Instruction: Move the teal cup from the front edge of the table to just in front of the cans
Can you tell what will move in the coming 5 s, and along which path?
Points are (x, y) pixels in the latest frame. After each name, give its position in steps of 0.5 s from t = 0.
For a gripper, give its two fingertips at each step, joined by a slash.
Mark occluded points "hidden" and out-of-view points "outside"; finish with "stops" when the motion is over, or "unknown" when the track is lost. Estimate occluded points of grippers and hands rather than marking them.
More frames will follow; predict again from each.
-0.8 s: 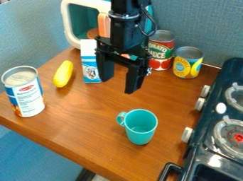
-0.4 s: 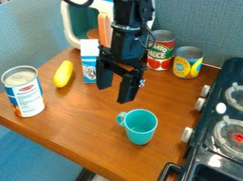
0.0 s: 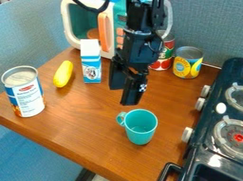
teal cup: (139, 126) (139, 126) (139, 126) (140, 126) (141, 126) (144, 117) (151, 90) (158, 87) (160, 86) (160, 88) (160, 88)
black robot gripper: (116, 88)/(129, 104) (122, 98)/(132, 116) (127, 104)/(138, 121) (135, 115)/(141, 122) (137, 117)/(140, 120) (138, 109)/(141, 111) (144, 84)/(147, 86) (151, 82)/(153, 84) (153, 80)/(155, 82) (145, 86)/(159, 89) (134, 77)/(155, 80)

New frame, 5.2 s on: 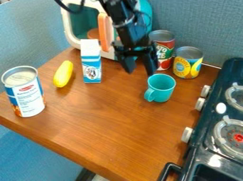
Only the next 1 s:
black robot gripper: (130, 72)/(152, 74) (95, 64)/(118, 71) (58, 94)/(84, 108)

